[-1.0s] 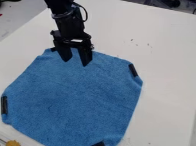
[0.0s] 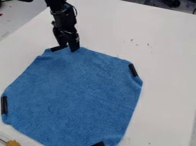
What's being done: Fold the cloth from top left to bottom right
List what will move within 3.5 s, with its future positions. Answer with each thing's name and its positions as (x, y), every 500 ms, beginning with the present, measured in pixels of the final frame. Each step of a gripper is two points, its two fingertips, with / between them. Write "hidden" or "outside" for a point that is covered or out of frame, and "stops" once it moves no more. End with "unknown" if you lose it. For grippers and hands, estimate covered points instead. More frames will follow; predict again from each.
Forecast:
blue cloth: (71, 97) (71, 97) (71, 97) (70, 93) (69, 88) (68, 85) (70, 95) (73, 97)
black robot gripper: (63, 48)/(73, 52) (55, 44)/(66, 50) (54, 44)/(63, 49) (54, 38)/(61, 42) (55, 32)/(59, 34) (60, 30)/(63, 32) (69, 54)/(72, 55) (77, 75)/(80, 76)

